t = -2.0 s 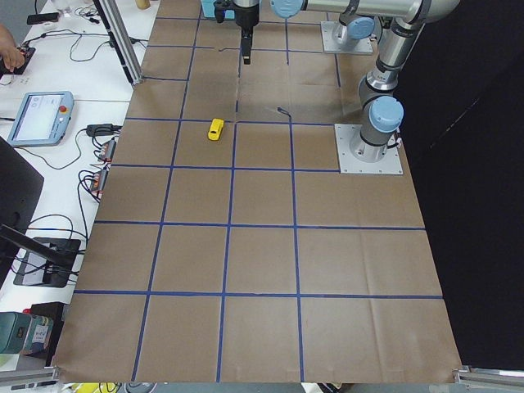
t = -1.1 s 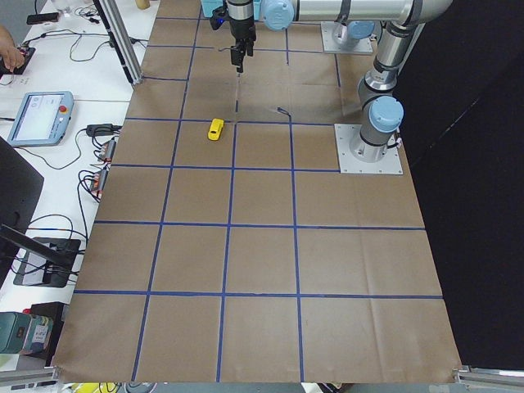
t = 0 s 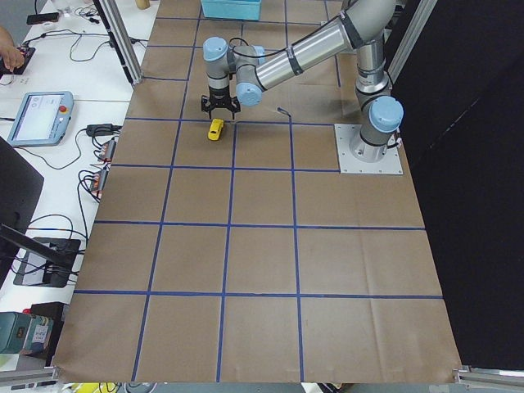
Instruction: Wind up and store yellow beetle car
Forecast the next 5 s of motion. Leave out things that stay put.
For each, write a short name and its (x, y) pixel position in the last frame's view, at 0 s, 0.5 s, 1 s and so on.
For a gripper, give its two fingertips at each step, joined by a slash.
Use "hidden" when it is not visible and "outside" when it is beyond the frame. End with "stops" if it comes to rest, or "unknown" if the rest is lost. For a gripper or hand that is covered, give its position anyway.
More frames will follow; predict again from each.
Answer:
robot's left gripper: (212, 120)/(233, 120) (209, 124)/(228, 127) (206, 127)/(224, 130) (208, 129)/(222, 132) (209, 128)/(219, 130) (209, 126)/(218, 127) (209, 129)/(218, 129) (209, 130)/(219, 131) (209, 131)/(219, 131) (209, 137)/(219, 137) (209, 139)/(219, 140)

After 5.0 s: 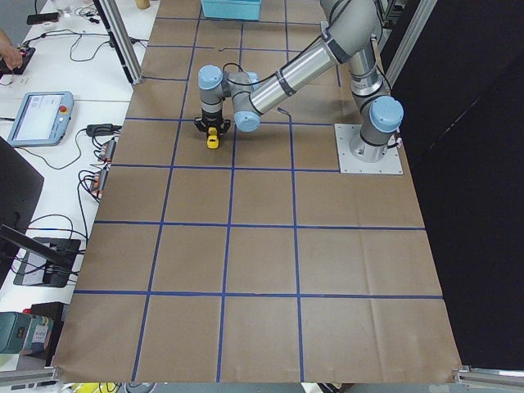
yellow beetle toy car: (213, 138) (212, 140) (212, 143) (211, 145) (211, 147) (211, 148) (212, 143) (218, 103) (224, 62) (225, 45) (224, 35)
robot's left gripper: (209, 139)/(219, 139) (209, 142)/(218, 143) (208, 145)/(218, 146) (208, 146)/(218, 147) (208, 148)/(218, 149) (208, 150)/(218, 150) (203, 144)/(220, 145) (208, 110)/(230, 106) (219, 71)/(233, 58) (225, 60)/(233, 45) (227, 60)/(234, 44)

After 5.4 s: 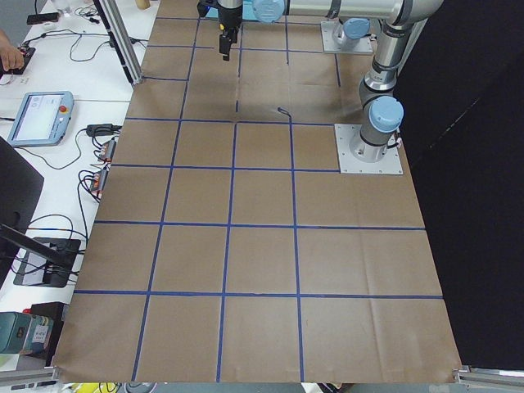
robot's right gripper: outside outside (243, 2)/outside (241, 7)/(225, 5) (241, 13)/(225, 13) (237, 20)/(221, 20) (234, 24)/(219, 24) (233, 25)/(217, 24) (233, 28)/(218, 28) (232, 30)/(220, 29) (227, 20)/(219, 19)

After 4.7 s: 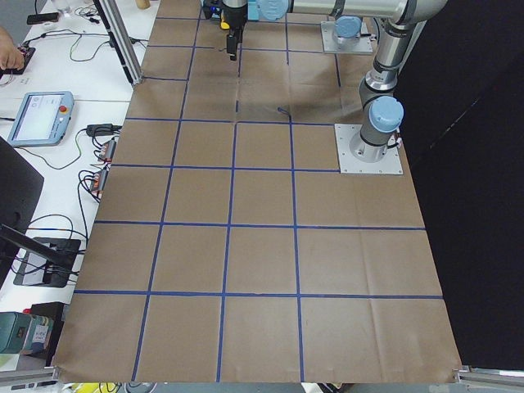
robot's right gripper: (229, 28)/(221, 28) (225, 16)/(217, 14) (226, 2)/(218, 1) outside outside outside outside (235, 4)/outside (237, 9)/(238, 4) (232, 1)/outside outside

